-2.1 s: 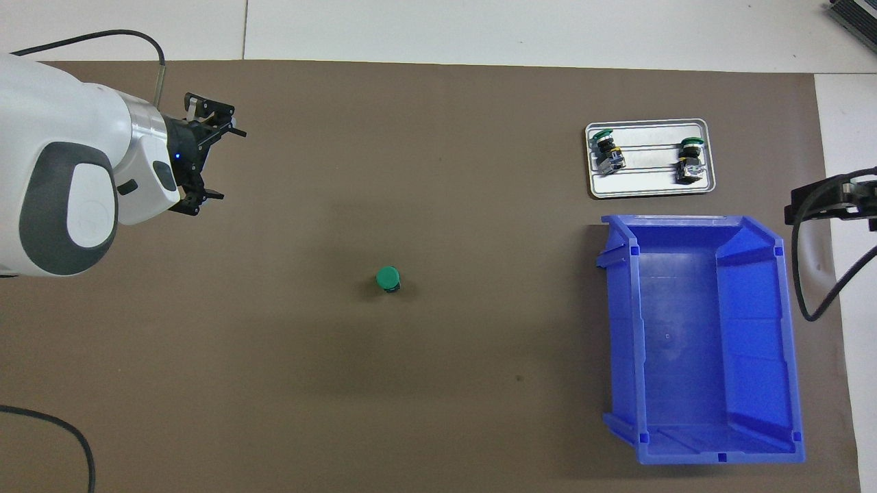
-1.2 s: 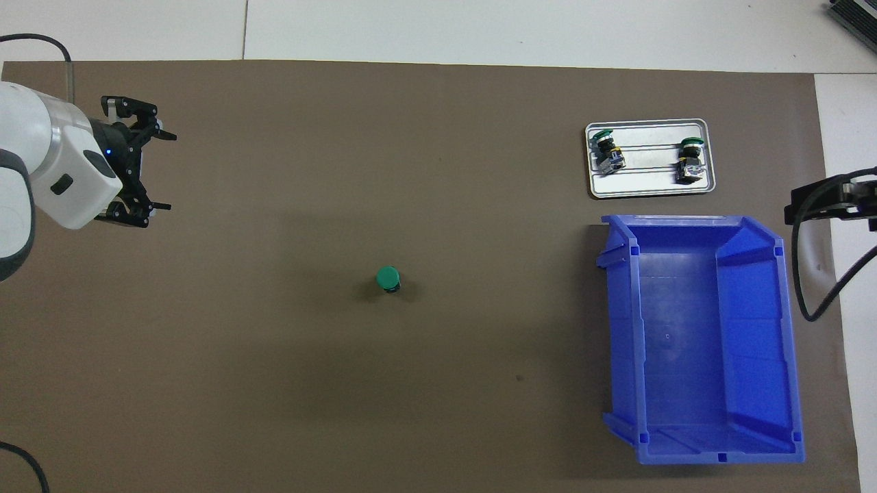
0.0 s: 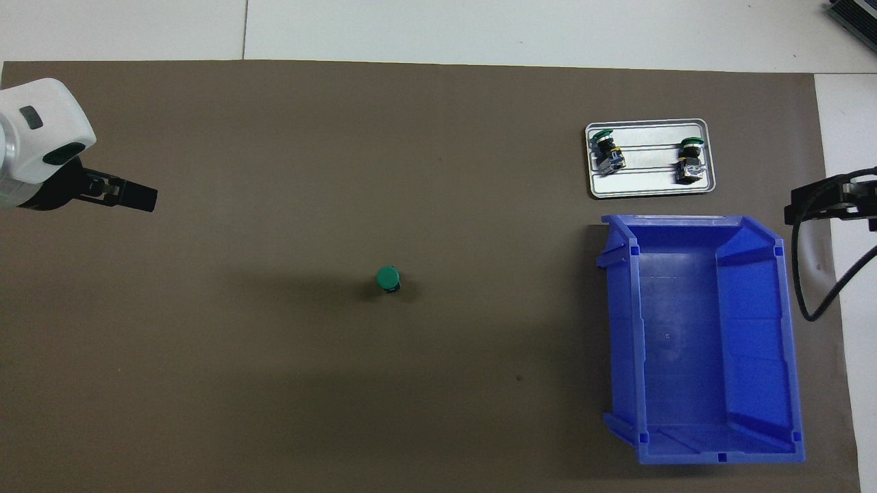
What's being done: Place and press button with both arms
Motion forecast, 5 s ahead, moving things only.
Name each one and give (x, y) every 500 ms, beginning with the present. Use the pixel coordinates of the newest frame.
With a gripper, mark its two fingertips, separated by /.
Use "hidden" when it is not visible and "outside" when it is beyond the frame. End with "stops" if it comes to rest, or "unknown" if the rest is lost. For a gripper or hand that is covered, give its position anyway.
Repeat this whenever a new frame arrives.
robot's left gripper: (152, 201)/(83, 188) (148, 241)/(75, 244) (218, 254)/(150, 255) (330, 242)/(322, 243) (370, 249)/(370, 249) (383, 266)/(382, 266) (382, 265)/(382, 265) (375, 268)/(375, 268) (297, 213)/(288, 214) (129, 203)/(116, 204) (104, 209)/(38, 210)
robot's right gripper: (870, 223)/(790, 217) (870, 223)/(790, 217) (870, 223)/(790, 217) (870, 223)/(790, 217) (870, 223)/(790, 217) (870, 223)/(790, 217) (870, 223)/(790, 217) (870, 223)/(790, 217) (870, 223)/(790, 217) (870, 223)/(790, 217) (829, 216)/(753, 215)

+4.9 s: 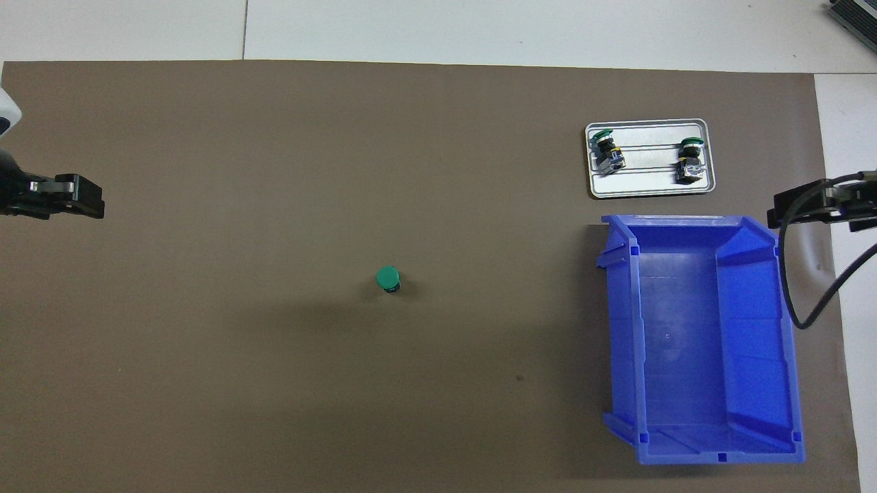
robot's left gripper: (98, 210)/(52, 211) (119, 207)/(41, 209) (127, 213)/(52, 215) stops
robot's right gripper: (849, 223)/(772, 220) (698, 208)/(625, 206) (478, 235)/(418, 236) (420, 258)/(367, 265) (418, 265)/(371, 278) (413, 271)/(370, 285) (404, 270)/(382, 278) (414, 250)/(396, 255) (550, 172)/(528, 172) (705, 166)/(683, 168) (708, 206)/(688, 208)

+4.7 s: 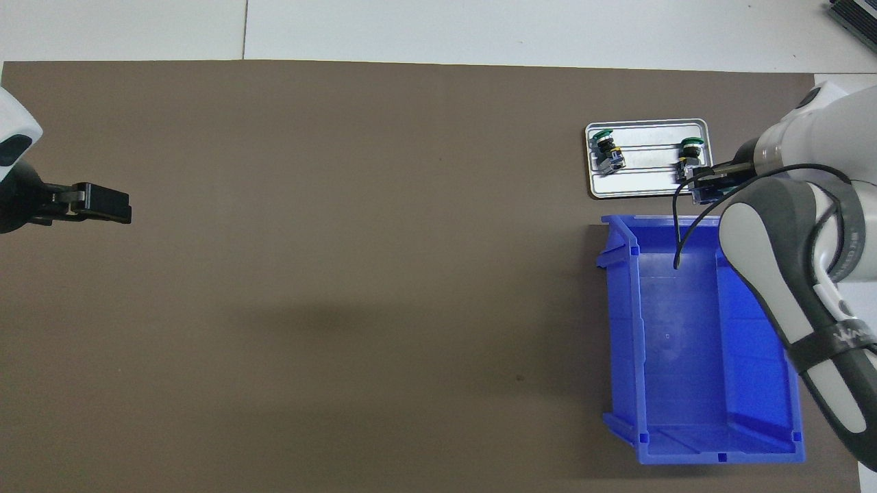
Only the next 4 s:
robot's right gripper: (718, 182)/(697, 185) (697, 233)/(678, 234) (688, 270)/(670, 271) (698, 272)/(661, 274) (737, 233)/(682, 235) (823, 220)/(752, 215) (876, 228)/(796, 221) (872, 241)/(793, 233) (874, 242)/(795, 234)

